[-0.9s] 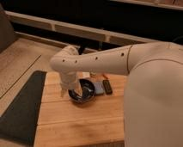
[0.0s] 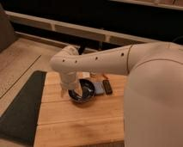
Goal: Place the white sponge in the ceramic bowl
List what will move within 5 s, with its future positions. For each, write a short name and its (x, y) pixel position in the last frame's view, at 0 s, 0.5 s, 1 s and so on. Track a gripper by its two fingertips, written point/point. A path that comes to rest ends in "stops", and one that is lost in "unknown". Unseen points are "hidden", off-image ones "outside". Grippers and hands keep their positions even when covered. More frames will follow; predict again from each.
robot's right gripper: (64, 96)/(82, 95) (65, 95)/(82, 93) (79, 78)/(97, 75) (80, 81)/(98, 78) (94, 83)/(110, 82) (99, 81)/(114, 79) (103, 82)/(118, 79) (104, 85)/(119, 83) (101, 86)/(115, 83) (98, 85)/(111, 82) (95, 85)/(107, 82)

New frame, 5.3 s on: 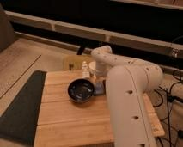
blue-gray sponge: (99, 88) (99, 88) (98, 89) (98, 89) (98, 89) (98, 90) (101, 86) (95, 79) (85, 78) (74, 83) (69, 87)
black ceramic bowl: (81, 91) (81, 91) (78, 91) (76, 92) (75, 92) stops
robot's right gripper: (94, 85)/(107, 82) (94, 85)/(106, 82) (92, 86)/(104, 83) (90, 88)/(102, 84) (89, 89)/(100, 85) (93, 89)/(98, 87) (99, 83)/(100, 83) (94, 73)/(94, 72) (82, 74)/(83, 73) (70, 81)/(71, 80) (66, 84)/(68, 83)

